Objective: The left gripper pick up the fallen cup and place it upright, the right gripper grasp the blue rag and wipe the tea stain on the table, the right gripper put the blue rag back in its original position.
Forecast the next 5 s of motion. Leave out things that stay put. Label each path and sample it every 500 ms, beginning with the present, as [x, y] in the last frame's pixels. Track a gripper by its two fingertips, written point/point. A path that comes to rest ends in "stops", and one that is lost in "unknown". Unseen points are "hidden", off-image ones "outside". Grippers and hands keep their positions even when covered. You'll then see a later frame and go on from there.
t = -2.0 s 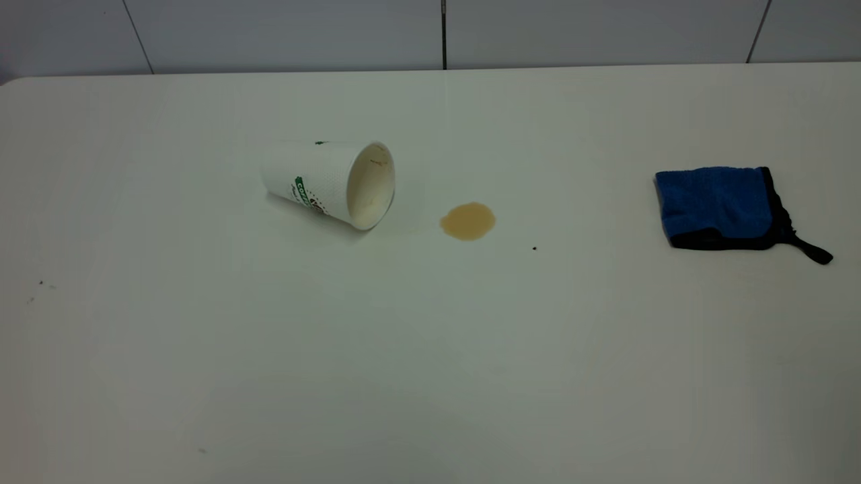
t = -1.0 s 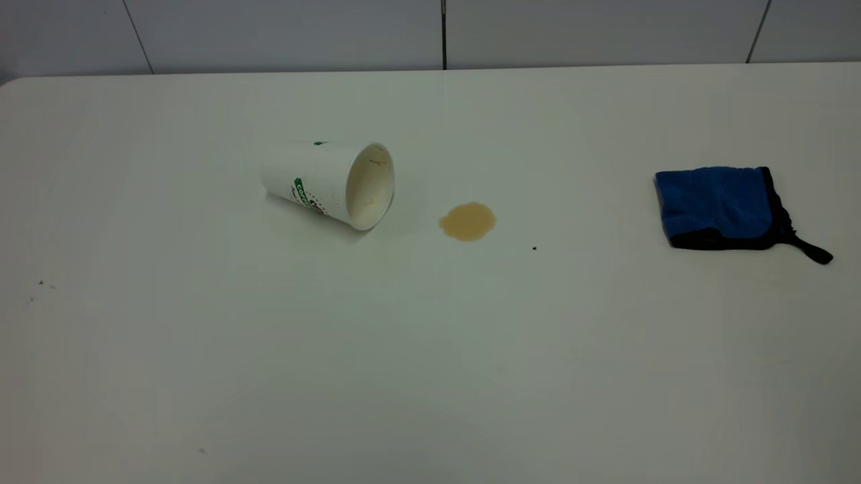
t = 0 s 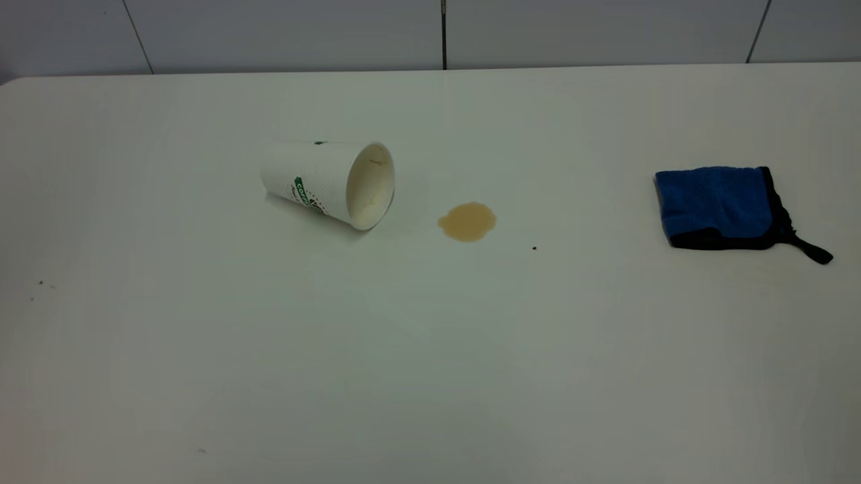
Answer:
white paper cup: [330, 184] [330, 184] [330, 184] [330, 184] [330, 184] [328, 184] [320, 172] [312, 112] [305, 63] [300, 83] [296, 112]
robot's left gripper: outside outside [75, 5]/[131, 37] [285, 73]/[323, 111] [349, 127]/[377, 166] [348, 127]/[370, 167] [330, 136]/[339, 152] [327, 41]/[329, 43] [273, 31]/[276, 32] [285, 60]/[286, 60] [274, 115]/[276, 115]

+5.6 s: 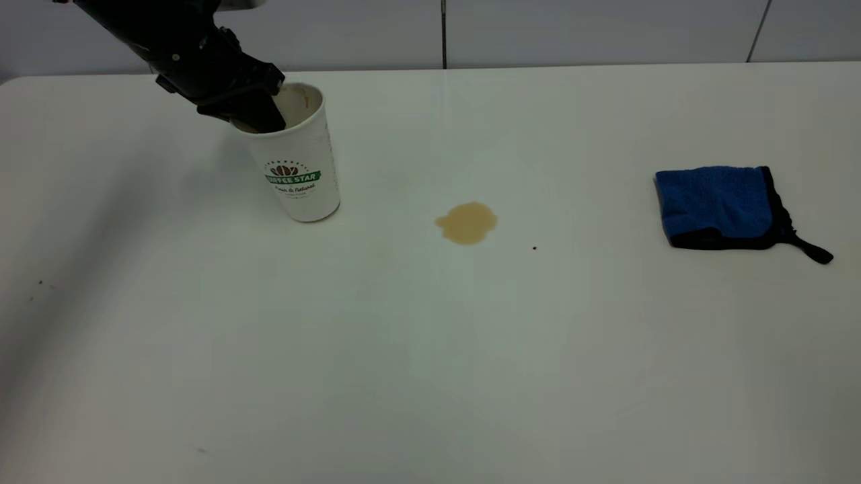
robot's left gripper: [273, 128]/[278, 128] [265, 130]/[293, 133] [249, 46]/[293, 47] outside outside outside outside outside outside outside outside

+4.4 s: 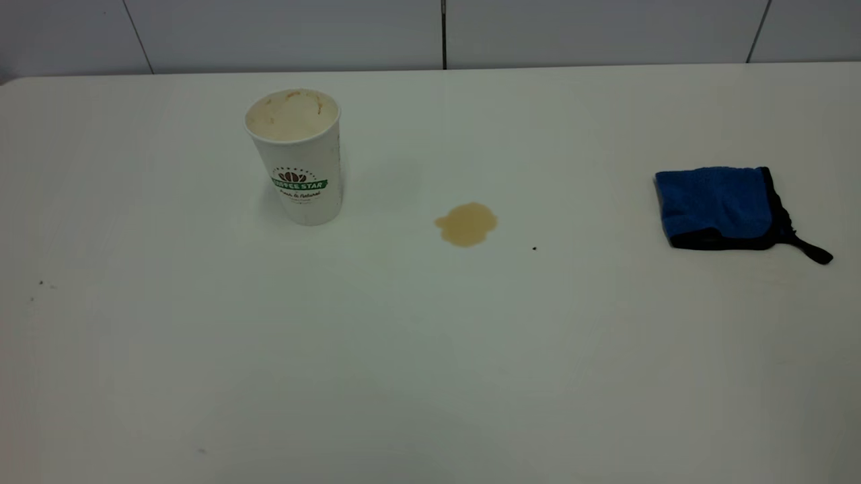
blue rag with black trim: [725, 210] [725, 210] [725, 210] [725, 210] [725, 210] [725, 210] [725, 210] [725, 210] [725, 210] [728, 210] [704, 212]
robot's right gripper: outside outside outside outside outside outside [751, 95]/[828, 95] [700, 148]/[763, 144] [694, 195]/[749, 185] [703, 211]/[748, 201] [697, 212]/[701, 211]

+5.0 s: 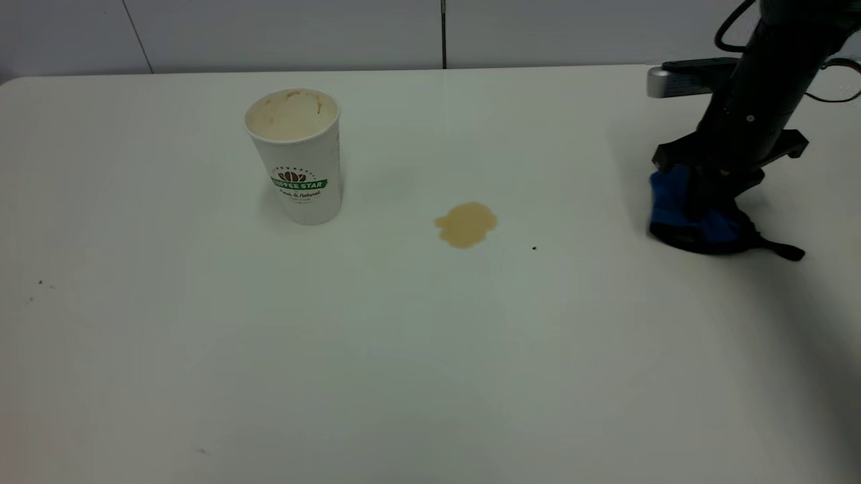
blue rag with black trim: [704, 212] [558, 244] [484, 236] [457, 227] [435, 219] [493, 210] [604, 198] [710, 187] stops
robot's right gripper: [697, 212]/[701, 211] [560, 244]/[565, 242] [470, 233]/[475, 231] [530, 195]/[535, 193] [439, 222]/[445, 220] [498, 191]/[504, 190] [653, 187]/[659, 186] [693, 183]/[723, 182] [690, 27]/[754, 25] outside outside

